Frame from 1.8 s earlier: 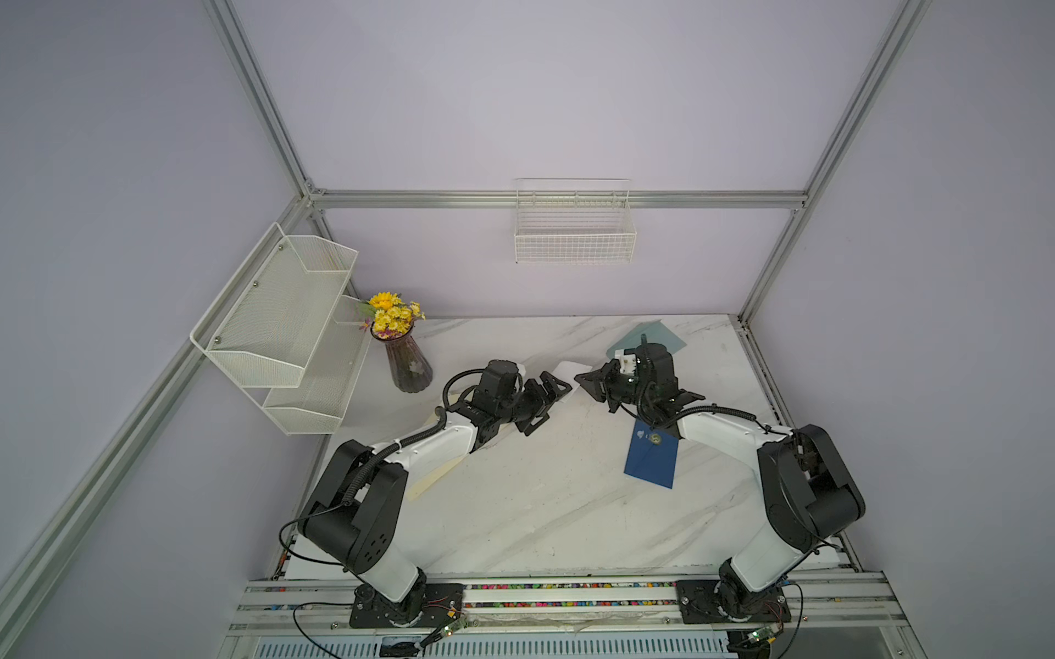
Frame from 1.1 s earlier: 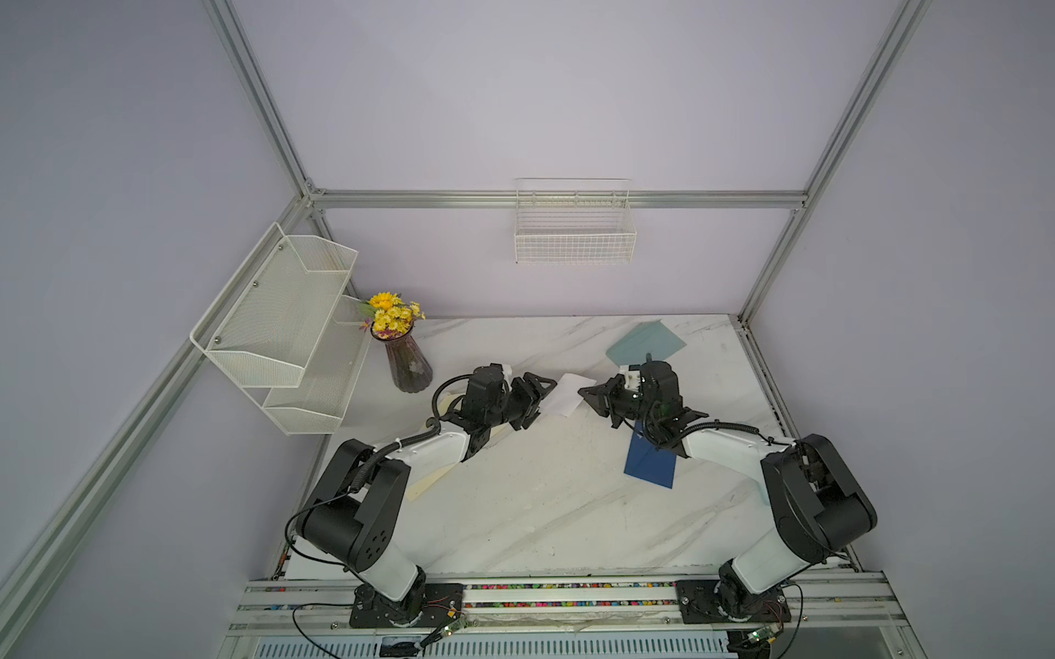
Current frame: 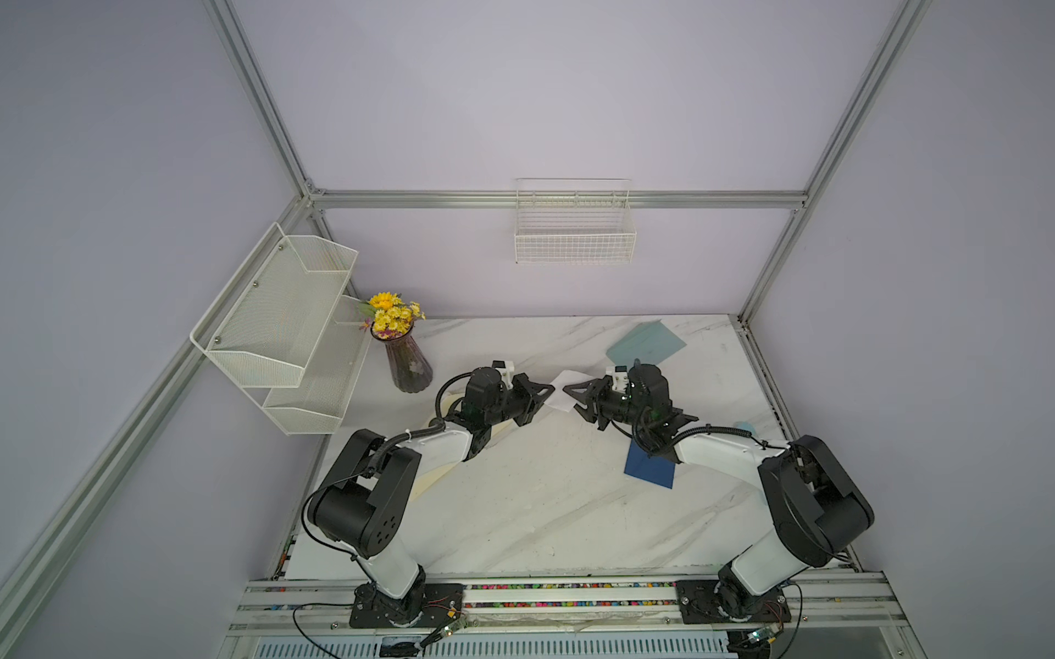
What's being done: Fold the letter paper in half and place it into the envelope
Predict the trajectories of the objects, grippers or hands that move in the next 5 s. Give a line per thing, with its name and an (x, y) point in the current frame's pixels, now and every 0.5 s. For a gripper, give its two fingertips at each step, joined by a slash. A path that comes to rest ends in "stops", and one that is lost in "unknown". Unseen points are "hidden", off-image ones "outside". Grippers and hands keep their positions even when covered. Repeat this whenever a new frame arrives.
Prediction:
white letter paper: (567, 392) (567, 395) (568, 405) (570, 413) (570, 416) (569, 405) (566, 393) (567, 386) (566, 389) (565, 396) (564, 402)
robot's left gripper: (553, 389)/(553, 388) (553, 389)/(554, 388) (560, 400)/(560, 399) (558, 401)/(559, 401) (552, 410)/(563, 403) (534, 408)/(549, 384) (543, 399)/(553, 374) (554, 393)/(559, 381) (547, 380)/(548, 379) (554, 384)/(556, 382) (550, 399)/(552, 397)
robot's right gripper: (564, 389)/(566, 397) (566, 388)/(569, 402) (577, 392)/(577, 393) (575, 383)/(579, 395) (572, 399)/(573, 400) (580, 387)/(580, 388) (583, 378)/(583, 379) (581, 374)/(582, 375) (566, 360)/(572, 385) (557, 394)/(557, 395) (558, 400)/(559, 402)

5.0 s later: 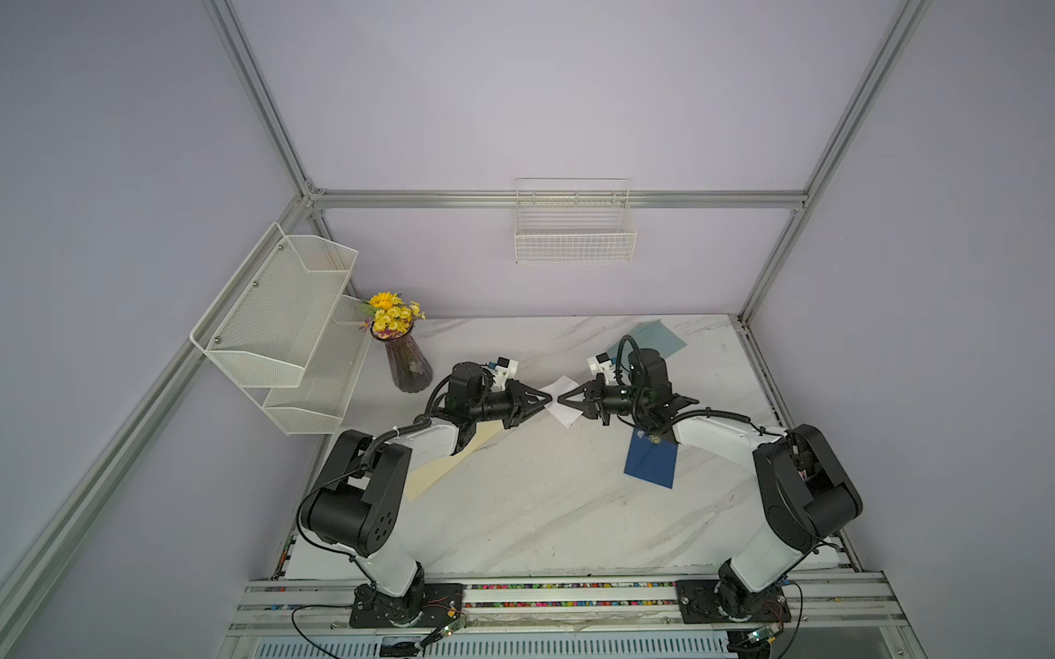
white letter paper: (564, 402) (564, 399) (559, 419) (559, 420) (562, 418) (583, 407) (625, 412) (645, 432) (648, 443) stops
robot's left gripper: (549, 402)/(551, 398) (552, 389)/(552, 388) (548, 411)/(548, 411) (548, 409)/(549, 409) (549, 407)/(550, 407) (543, 395)/(564, 384) (560, 363)/(586, 355) (584, 340)/(610, 336) (604, 337)/(631, 337) (618, 341)/(634, 342) (620, 343)/(621, 343)
robot's right gripper: (558, 401)/(558, 402) (559, 399)/(564, 408) (561, 405)/(564, 412) (560, 405)/(564, 414) (555, 412)/(557, 417) (583, 401)/(583, 402) (632, 396)/(632, 397) (649, 431)/(650, 432) (648, 440)/(649, 441) stops

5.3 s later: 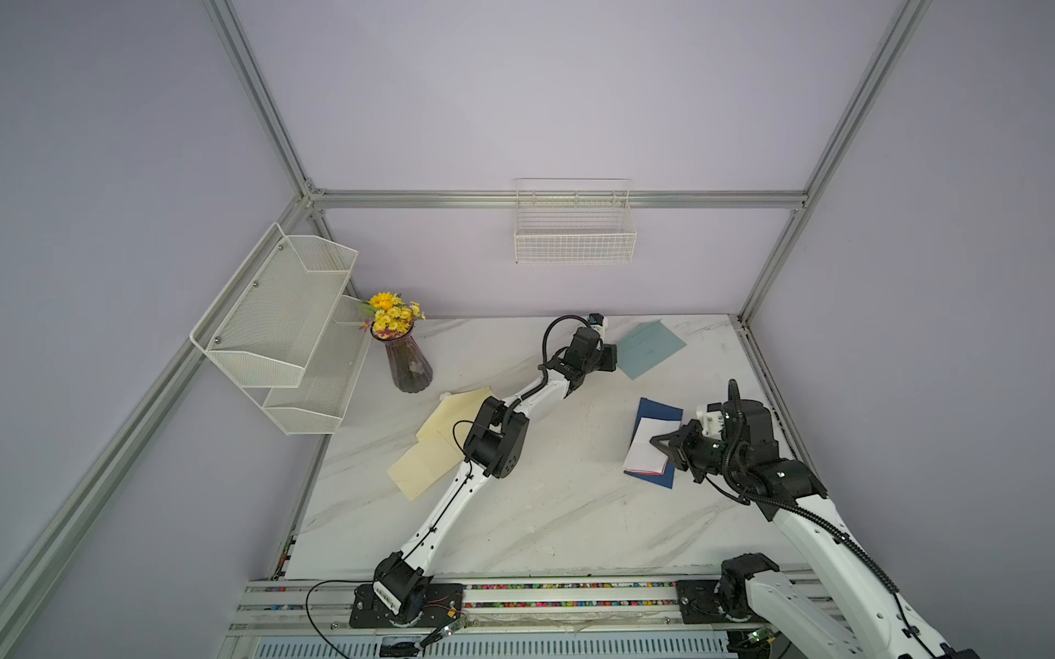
white letter paper: (651, 445) (653, 445) (653, 445) (653, 439) (653, 433) (653, 427) (649, 422) (646, 418) (648, 414) stops
teal envelope: (646, 348) (646, 348) (646, 348) (637, 358) (627, 367) (618, 377) (607, 383) (597, 389) stops
robot's left gripper: (617, 349)/(618, 349) (637, 349)/(639, 349) (639, 357)/(640, 357) (629, 365)/(630, 365) (618, 375)/(619, 375) (586, 393)/(587, 393) (564, 403)/(583, 409) (550, 357)/(581, 368) (573, 362)/(601, 372) (583, 366)/(601, 371) (592, 366)/(592, 366)
robot's right gripper: (653, 440)/(653, 441) (654, 440)/(654, 441) (655, 439)/(655, 440) (656, 438)/(657, 439) (657, 434)/(657, 435) (652, 422)/(652, 423) (648, 415)/(648, 416) (646, 413)/(647, 413) (648, 411)/(648, 412) (651, 403)/(651, 404) (653, 401)/(653, 402)

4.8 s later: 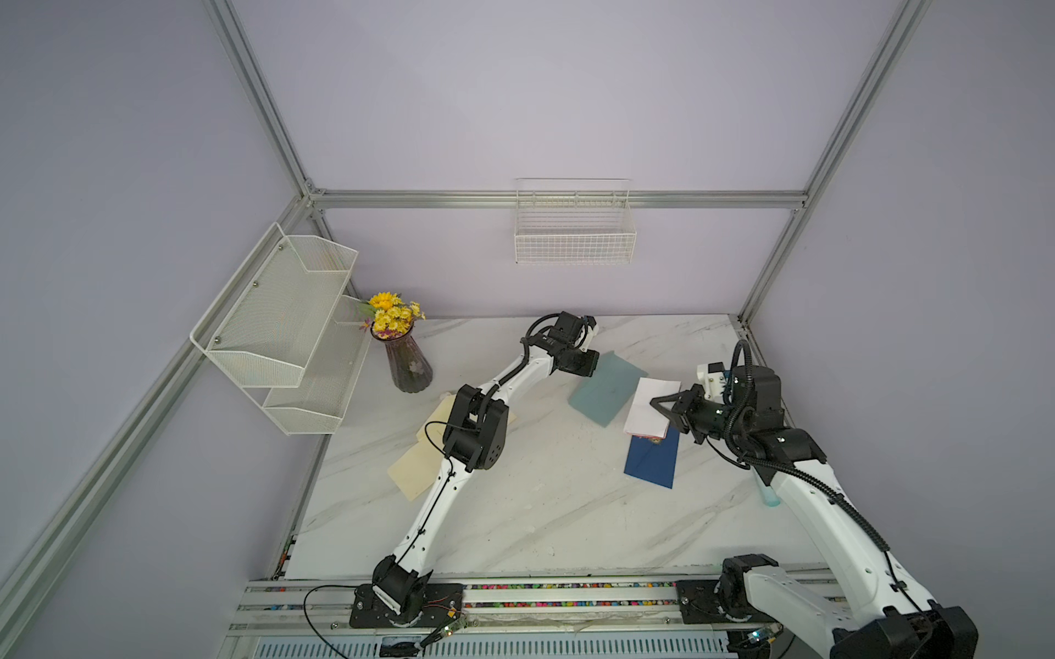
white letter paper: (651, 409) (651, 407) (619, 400) (590, 397) (577, 400) (564, 403) (551, 398) stops
teal envelope: (607, 387) (588, 389) (567, 394) (558, 400) (552, 404) (545, 408) (539, 397) (541, 395) (548, 406) stops
robot's left gripper: (595, 365)/(595, 366) (575, 368)/(576, 368) (558, 362)/(559, 362) (564, 377)/(565, 377) (566, 388)/(566, 388) (570, 390)/(571, 390) (567, 382)/(568, 382) (555, 381)/(555, 381) stops
robot's right gripper: (653, 402)/(653, 403) (652, 402)/(653, 403) (623, 393)/(624, 394) (573, 393)/(573, 394) (567, 383)/(568, 384) (557, 395)/(558, 396) (548, 395)/(550, 397) (550, 388)/(558, 397) (549, 390)/(566, 407) (548, 403)/(565, 420) (546, 412)/(565, 428)

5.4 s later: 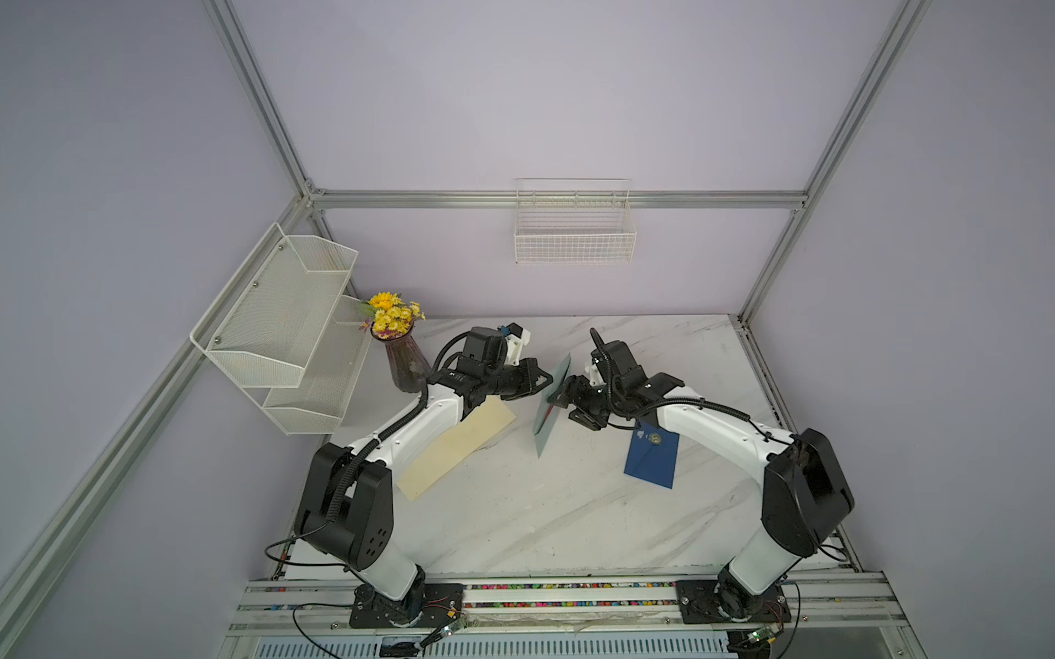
teal envelope: (552, 404) (559, 442) (556, 457) (552, 458) (553, 456) stops
robot's left gripper: (551, 379)/(552, 379) (531, 431)/(531, 430) (512, 434)/(546, 421) (479, 415)/(519, 408) (477, 433)/(516, 428) (482, 447)/(511, 443) (517, 435)/(517, 435) (543, 434)/(543, 434) (552, 444)/(553, 444) stops
robot's right gripper: (548, 400)/(568, 416) (565, 405)/(587, 422) (566, 419)/(587, 432) (577, 442)/(578, 443) (577, 449)/(578, 449) (577, 438)/(578, 438) (575, 438)/(576, 438) (570, 437)/(571, 438) (567, 438)/(568, 439) stops

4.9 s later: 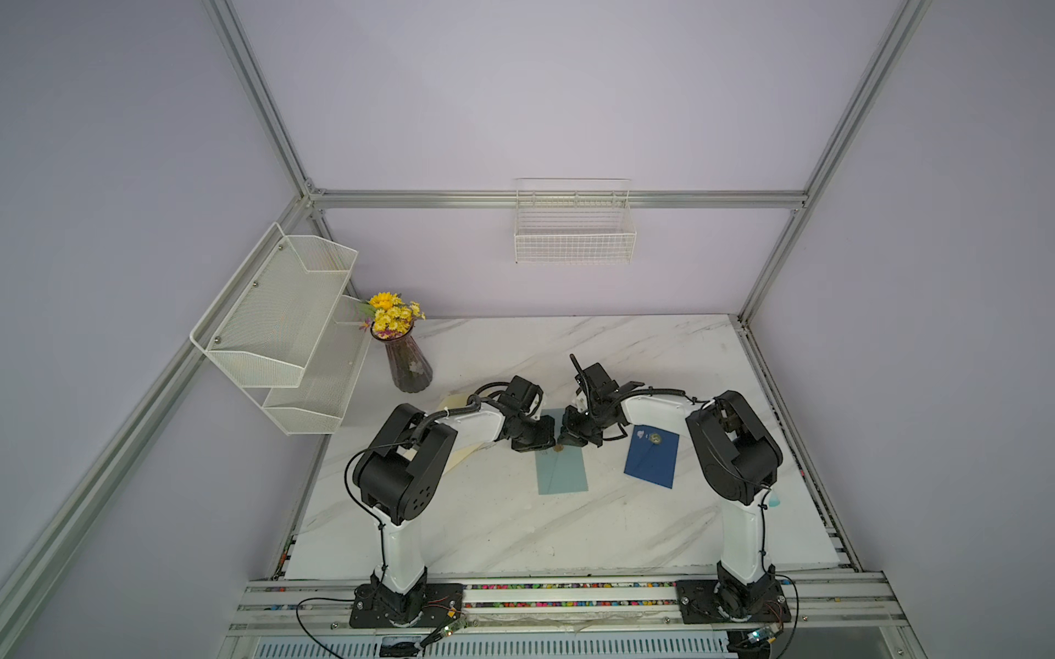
teal envelope: (559, 450) (558, 452) (556, 453) (555, 453) (555, 453) (561, 451) (564, 450) (564, 450) (568, 452) (562, 442) (581, 427)
robot's left gripper: (554, 444)/(555, 444) (556, 444)/(557, 444) (559, 446)/(559, 446) (558, 449)/(558, 449) (558, 450)/(558, 450) (562, 448)/(562, 448) (569, 449)/(570, 448) (558, 449)/(559, 449) (577, 455)/(577, 455) (560, 444)/(561, 444) (533, 432)/(553, 429)
robot's right gripper: (559, 442)/(560, 443) (565, 447)/(566, 447) (564, 451)/(565, 451) (561, 452)/(562, 452) (569, 450)/(570, 450) (578, 446)/(579, 446) (580, 444)/(581, 445) (581, 445)/(581, 445) (581, 444)/(582, 445) (582, 444)/(583, 444) (597, 426)/(597, 426)

